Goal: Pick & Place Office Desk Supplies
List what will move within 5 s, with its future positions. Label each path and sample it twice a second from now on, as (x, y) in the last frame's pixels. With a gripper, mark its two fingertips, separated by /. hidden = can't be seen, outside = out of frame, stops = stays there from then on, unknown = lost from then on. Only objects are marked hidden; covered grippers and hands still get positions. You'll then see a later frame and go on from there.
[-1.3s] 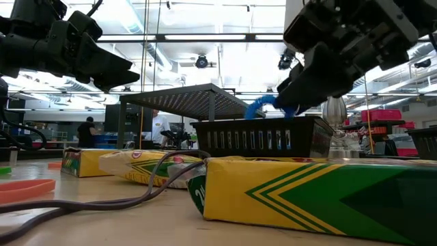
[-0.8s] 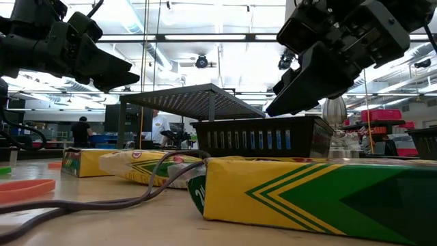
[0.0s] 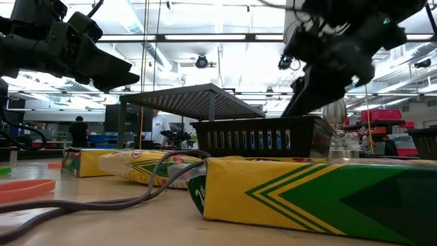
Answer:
yellow hair tie: hidden hidden hidden hidden hidden hidden (280, 100) (275, 66) (273, 90) (271, 114) (269, 138)
robot's right gripper: (286, 123)/(281, 124) (288, 141)/(285, 142) (288, 157)/(285, 157) (282, 169)/(278, 167) (278, 169)/(278, 168) (277, 138)/(277, 138) (263, 91)/(262, 91) (265, 59)/(264, 60) (276, 85)/(276, 86) (275, 110)/(270, 113) (269, 97)/(256, 105)

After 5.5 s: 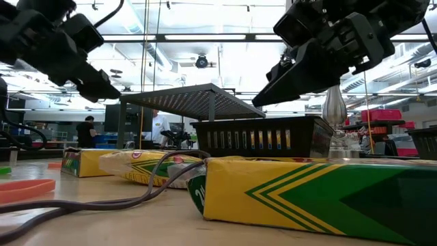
orange rubber band: (65, 165) (65, 165) (65, 165) (58, 163) (55, 164) (56, 165) (56, 165) (56, 165) (57, 166) (36, 138) hidden
robot's left gripper: (118, 95)/(99, 79) (91, 124)/(66, 113) (76, 161)/(48, 166) (69, 167)/(60, 169) (41, 161)/(41, 161) (42, 145)/(40, 145) (59, 147)/(37, 147) (58, 166)/(36, 171) (45, 172)/(45, 173) (35, 127)/(34, 127) outside
robot's right gripper: (267, 96)/(254, 103) (270, 111)/(259, 115) (269, 117)/(259, 118) stops

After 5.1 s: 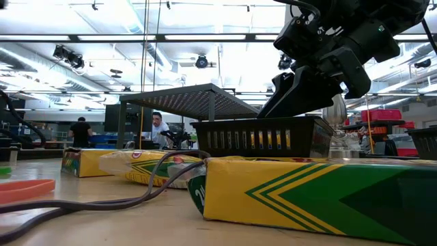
robot's left gripper: outside outside outside outside outside outside outside (52, 114)/(21, 113) (41, 142)/(3, 149) (40, 153)/(1, 159) (31, 171)/outside

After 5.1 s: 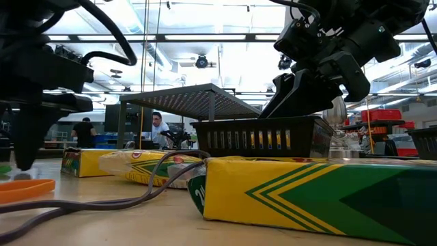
green rubber band: (2, 170) (20, 167) (44, 136) (26, 47) hidden hidden hidden hidden hidden hidden hidden
robot's left gripper: (21, 176)/outside (38, 168)/(38, 168) (69, 127)/(69, 127) (49, 47)/(49, 47) outside outside outside outside outside outside (20, 97)/outside
robot's right gripper: (268, 122)/(259, 121) (268, 122)/(259, 121) (268, 122)/(259, 121) (268, 122)/(259, 121) (260, 114)/(253, 114) stops

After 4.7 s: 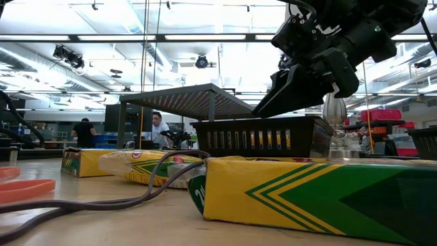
orange rubber band: (3, 172) (3, 172) (3, 172) (3, 173) (4, 169) (19, 83) hidden hidden hidden hidden hidden
robot's left gripper: outside (39, 118)/outside (49, 158)/outside (37, 174)/outside (30, 174)/(29, 174) (48, 74)/(47, 74) outside outside outside outside outside

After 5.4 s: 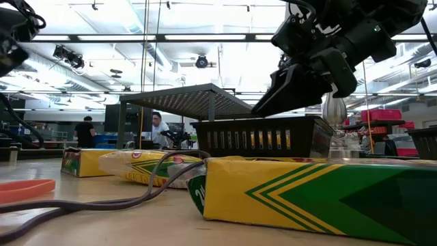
orange rubber band: (15, 191) (15, 191) (15, 191) (15, 191) (15, 186) (16, 172) (14, 189) (14, 189) (16, 189) (23, 175) (7, 119)
robot's left gripper: outside (33, 87)/outside (52, 106)/outside (55, 159)/(8, 140) (55, 192)/(20, 190) (41, 191)/(40, 191) (37, 119)/(37, 118) (34, 172)/(6, 167) (49, 202)/(22, 205) (34, 193)/(34, 193) (30, 107)/(29, 107)
robot's right gripper: (258, 114)/(252, 113) (258, 114)/(252, 112) (256, 116)/(253, 110) (257, 107)/(256, 99) (261, 100)/(260, 92) stops

